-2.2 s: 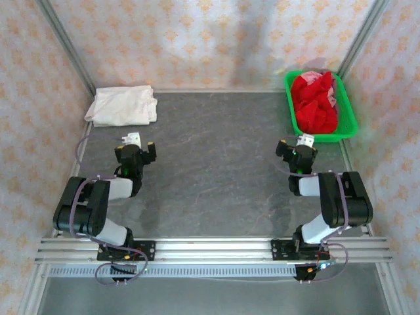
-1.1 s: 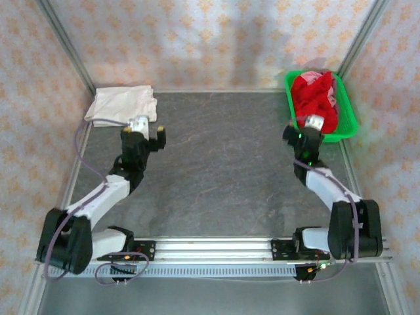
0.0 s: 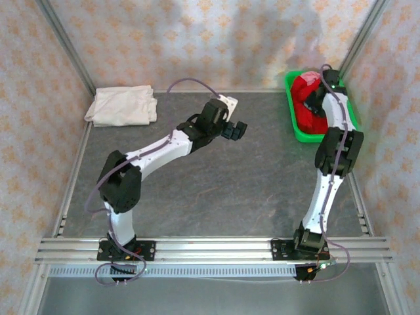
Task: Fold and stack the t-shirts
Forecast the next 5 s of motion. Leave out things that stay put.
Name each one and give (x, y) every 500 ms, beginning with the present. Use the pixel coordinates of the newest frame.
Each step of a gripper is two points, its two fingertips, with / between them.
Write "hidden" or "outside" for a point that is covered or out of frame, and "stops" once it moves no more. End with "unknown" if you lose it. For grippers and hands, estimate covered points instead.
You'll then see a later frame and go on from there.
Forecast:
red t-shirt: (314, 105) (299, 93) (259, 116) (225, 139) (227, 142) (227, 142) (227, 142) (227, 142) (227, 142) (226, 142) (222, 142)
robot's left gripper: (221, 114)/(242, 124) (198, 95)/(222, 104) (164, 108)/(190, 115) (172, 134)/(194, 141) (185, 148)/(199, 153) (196, 153)/(196, 153) (188, 155)/(192, 155) (191, 161)/(202, 162) (197, 158)/(197, 158) (183, 144)/(183, 144) (165, 140)/(165, 140)
robot's right gripper: (310, 108)/(311, 109) (313, 59)/(314, 60) (251, 79)/(252, 79) (231, 91)/(244, 95) (248, 138)/(262, 144) (254, 147)/(268, 153) (257, 149)/(271, 156) (256, 147)/(270, 154) (261, 150)/(274, 158) (263, 155)/(275, 163) (267, 162)/(267, 162)

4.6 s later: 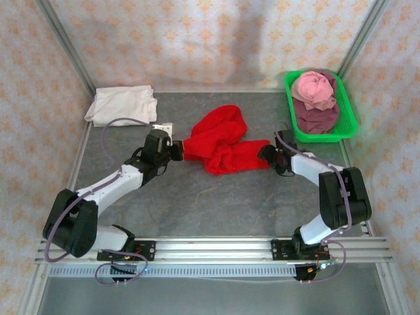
red t-shirt: (225, 142) (220, 142) (205, 153) (188, 167) (192, 172) (196, 177) (199, 180) (196, 178) (189, 168) (195, 152) (201, 136)
robot's left gripper: (181, 144)/(181, 144) (162, 139)/(162, 139) (131, 126)/(131, 126) (100, 120)/(101, 120) (141, 136)/(141, 136) (133, 135)/(133, 135) (134, 134)/(135, 134) (132, 135)/(132, 135) (101, 126)/(101, 126) (63, 114)/(63, 114) (49, 51)/(49, 51)
robot's right gripper: (262, 155)/(274, 163) (266, 161)/(266, 161) (275, 133)/(275, 133) (296, 122)/(296, 122) (267, 138)/(275, 143) (250, 178)/(260, 182) (240, 197)/(248, 201) (241, 193)/(241, 193) (253, 157)/(253, 157) (294, 117)/(294, 117) (311, 105)/(311, 105)

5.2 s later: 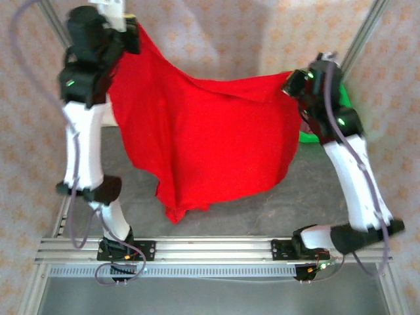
red t-shirt: (203, 129) (219, 148) (219, 148) (218, 148) (214, 151) (209, 157) stops
robot's left gripper: (128, 17)/(129, 17) (169, 70)/(185, 75) (154, 83)/(173, 83) (170, 157)/(182, 154) (153, 166)/(166, 162) (142, 156)/(156, 152) (154, 175)/(169, 172) (138, 173)/(152, 167) (136, 169)/(151, 163) (148, 179)/(163, 174) (149, 179)/(164, 174)
robot's right gripper: (295, 76)/(295, 76) (261, 59)/(270, 68) (255, 102)/(264, 108) (258, 145)/(266, 148) (245, 170)/(253, 172) (246, 140)/(256, 143) (254, 137)/(264, 137) (255, 132)/(262, 132) (259, 137)/(268, 133) (261, 139)/(269, 134) (267, 136)/(267, 136)

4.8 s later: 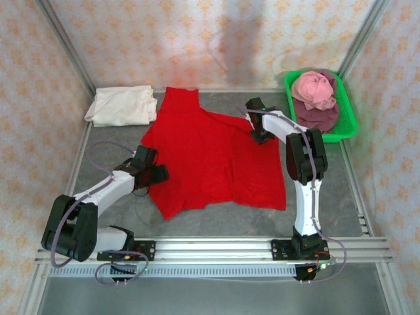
robot's left gripper: (149, 179)/(164, 174) (148, 179)/(163, 174) (148, 179)/(163, 174) (149, 178)/(163, 173) (149, 178)/(163, 173) (148, 178)/(163, 173) (147, 178)/(161, 173) (146, 179)/(162, 174) (155, 200)/(171, 194) (166, 202)/(170, 201) (155, 207)/(167, 203)
robot's right gripper: (263, 140)/(269, 136) (268, 133)/(268, 133) (266, 140)/(272, 136) (265, 138)/(271, 134) (268, 137)/(269, 136) (269, 122)/(269, 122) (279, 106)/(279, 106) (274, 94)/(277, 93) (256, 148)/(264, 149) (260, 174)/(270, 178) (263, 175)/(273, 179)

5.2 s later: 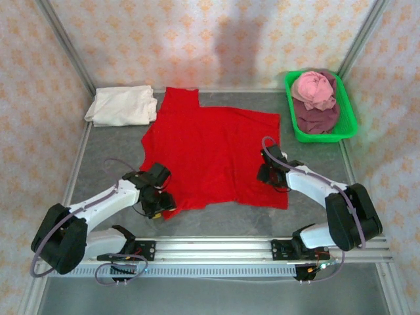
red t-shirt: (212, 154) (213, 152) (214, 146) (214, 141) (214, 138) (214, 138) (214, 138) (214, 138) (214, 138) (214, 140) (211, 147)
robot's left gripper: (160, 213)/(172, 209) (163, 182)/(163, 182) (151, 160)/(151, 160) (158, 150)/(158, 150) (153, 138)/(163, 134) (150, 162)/(158, 159) (152, 167)/(161, 164) (150, 167)/(159, 164) (155, 164)/(155, 164) (151, 172)/(151, 172) (150, 192)/(150, 192)
robot's right gripper: (263, 175)/(273, 178) (264, 176)/(274, 179) (267, 164)/(276, 168) (269, 154)/(277, 158) (268, 153)/(277, 157) (266, 154)/(275, 158) (264, 151)/(273, 154) (264, 151)/(273, 154) (265, 151)/(275, 154) (266, 151)/(277, 155) (270, 152)/(280, 156)

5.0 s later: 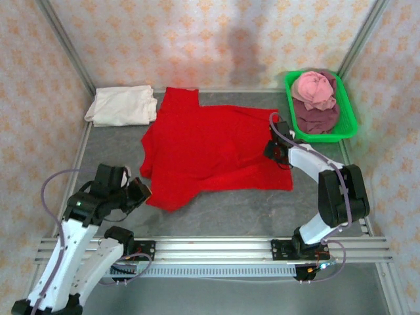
red t-shirt: (211, 148) (210, 155) (210, 156) (210, 156) (210, 156) (209, 154) (209, 154) (209, 154) (209, 153) (212, 149) (214, 145)
robot's left gripper: (150, 193)/(150, 193) (147, 212)/(154, 204) (163, 151)/(169, 148) (163, 131)/(168, 129) (166, 119)/(171, 118) (171, 109)/(175, 107) (171, 109)/(175, 107) (169, 108)/(176, 105) (177, 133)/(183, 131) (183, 121)/(188, 119) (180, 116)/(187, 113)
robot's right gripper: (270, 152)/(280, 156) (269, 149)/(280, 154) (266, 143)/(275, 146) (259, 122)/(263, 123) (261, 121)/(267, 123) (264, 112)/(269, 114) (268, 95)/(272, 98) (263, 111)/(265, 112) (266, 135)/(266, 135) (267, 121)/(267, 121) (263, 123)/(265, 124)

